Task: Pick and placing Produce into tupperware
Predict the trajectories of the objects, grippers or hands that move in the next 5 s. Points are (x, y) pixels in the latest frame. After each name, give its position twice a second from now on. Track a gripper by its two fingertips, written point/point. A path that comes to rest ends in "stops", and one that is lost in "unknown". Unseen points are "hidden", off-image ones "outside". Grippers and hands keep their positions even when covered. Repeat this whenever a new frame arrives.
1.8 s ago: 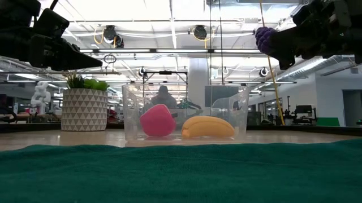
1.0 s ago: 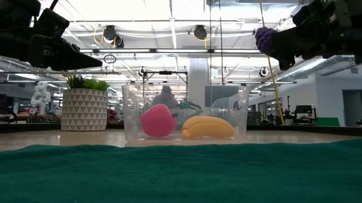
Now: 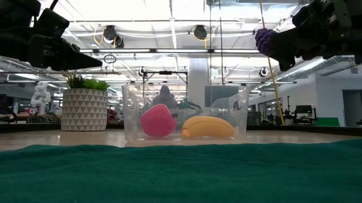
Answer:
purple toy grapes: (268, 42) (268, 42) (267, 39) (260, 35) (246, 36) (231, 37) (219, 39) (208, 42) (197, 45) (189, 49) (184, 68)
robot's right gripper: (269, 39)/(260, 50) (269, 39)/(260, 50) (268, 37)/(260, 47) (261, 33)/(254, 44) (241, 30)/(236, 41) (229, 30)/(223, 42) (219, 33)/(215, 45) (203, 39)/(199, 51) (199, 47)/(193, 58) (193, 40)/(189, 52) (188, 71)/(184, 80)

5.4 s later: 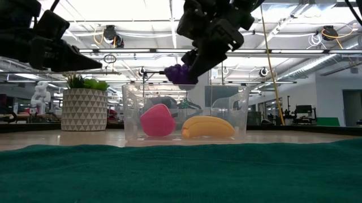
purple toy grapes: (182, 76) (185, 80) (183, 80) (184, 90) (186, 92) (185, 101) (184, 109) (184, 111) stops
robot's right gripper: (187, 80)/(180, 84) (195, 85)/(185, 87) (190, 86)/(180, 87) (191, 94)/(181, 94) (194, 98)/(182, 97) (192, 108)/(181, 106) (193, 115)/(183, 113) (193, 115)/(185, 114) (193, 118)/(183, 116) stops

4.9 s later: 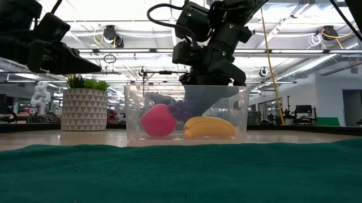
purple toy grapes: (183, 112) (183, 112) (183, 112) (184, 118) (184, 122) stops
robot's right gripper: (191, 118)/(184, 116) (192, 118)/(183, 115) (192, 117)/(185, 117) (192, 123)/(188, 122) (190, 131)/(187, 129) (194, 133)/(189, 130) (188, 112)/(184, 111) (185, 96)/(183, 96) (184, 94)/(184, 94) (178, 85)/(178, 85) (185, 55)/(185, 55)

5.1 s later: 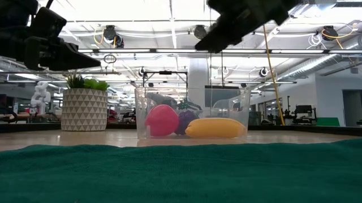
robot's left gripper: (100, 64)/(100, 64) (100, 63)/(100, 63) (100, 63)/(100, 63) (100, 63)/(100, 63) (100, 63)/(100, 63) (101, 64)/(100, 64) (101, 65)/(101, 65) (102, 59)/(101, 59) (96, 42)/(95, 42) (87, 43)/(86, 43) (83, 42)/(82, 41)
robot's right gripper: (193, 49)/(193, 49) (229, 25)/(229, 25) (248, 40)/(248, 40) (252, 37)/(252, 37) (255, 36)/(255, 36) (262, 36)/(262, 36) (268, 35)/(268, 35) (277, 32)/(277, 32) (282, 28)/(282, 28) (284, 32)/(284, 32) (283, 35)/(283, 35)

